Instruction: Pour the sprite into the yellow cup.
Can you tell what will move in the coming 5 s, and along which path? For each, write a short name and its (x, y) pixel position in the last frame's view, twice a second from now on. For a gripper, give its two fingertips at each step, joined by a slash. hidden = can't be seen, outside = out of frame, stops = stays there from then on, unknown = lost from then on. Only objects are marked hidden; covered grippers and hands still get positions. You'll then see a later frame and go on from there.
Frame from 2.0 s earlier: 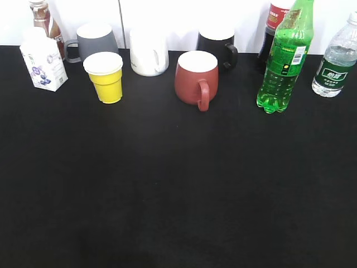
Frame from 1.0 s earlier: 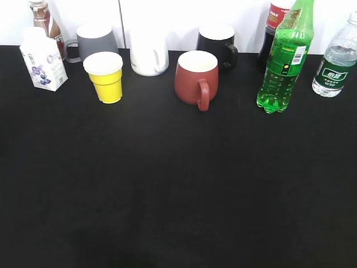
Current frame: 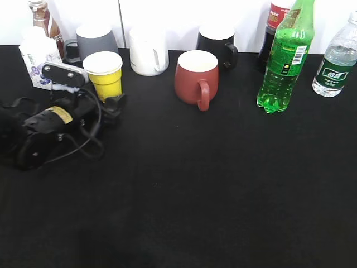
yellow paper cup: (105, 77) (105, 77) (101, 77) (88, 79) (85, 81) (85, 81) (85, 80) (88, 82) (116, 95) (129, 114) (130, 121)
green Sprite bottle: (287, 55) (287, 55) (287, 55) (287, 55) (287, 55) (287, 55) (287, 55) (283, 51) (259, 38) (223, 56) (215, 58)
robot's left gripper: (96, 92)/(124, 99) (101, 77)/(127, 82) (106, 78)/(124, 82) (88, 72)/(107, 82) (95, 79)/(113, 91) (95, 79)/(113, 91) (95, 78)/(113, 90) (95, 78)/(113, 90) (131, 95)/(146, 111) (146, 117)/(158, 135) (146, 120)/(158, 139)
robot's right gripper: outside outside outside outside outside (287, 71)/(325, 68) (262, 68)/(295, 66) (262, 66)/(283, 64) (224, 63)/(245, 47) (219, 76)/(233, 51) (211, 65)/(221, 37)

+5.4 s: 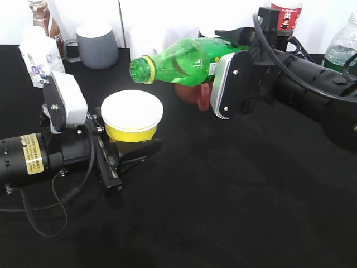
yellow paper cup: (132, 127) (131, 124) (131, 123) (131, 122) (130, 118) (121, 95) (112, 71) (110, 67) (110, 70) stops
green Sprite bottle: (208, 60) (208, 56) (208, 51) (209, 46) (212, 41) (226, 32) (239, 24) (252, 26) (265, 32) (275, 38) (269, 44)
robot's left gripper: (144, 126)/(156, 145) (142, 121)/(155, 138) (144, 123)/(157, 142) (144, 123)/(157, 142) (143, 116)/(156, 134) (102, 80)/(121, 88) (110, 62)/(127, 67) (115, 74)/(131, 80) (90, 86)/(115, 94) (59, 51)/(90, 62) (58, 49)/(89, 61)
robot's right gripper: (214, 60)/(220, 32) (220, 46)/(225, 18) (222, 44)/(226, 17) (223, 44)/(226, 16) (219, 43)/(231, 15) (214, 31)/(236, 25) (214, 26)/(237, 21) (215, 29)/(238, 24) (229, 25)/(252, 22) (249, 58)/(270, 56) (246, 50)/(277, 50)

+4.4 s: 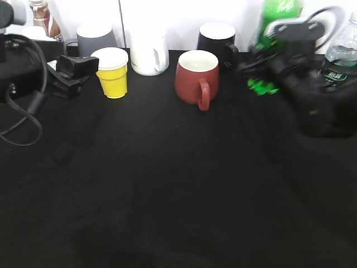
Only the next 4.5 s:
green Sprite bottle: (276, 37) (270, 43) (267, 46) stops
robot's left gripper: (62, 53)/(93, 64) (58, 49)/(89, 61) (58, 55)/(88, 66) outside/(31, 201) outside stops
robot's right gripper: (257, 49)/(278, 47) (246, 51)/(276, 51) (253, 71)/(284, 70) (278, 147)/(313, 148) outside stops

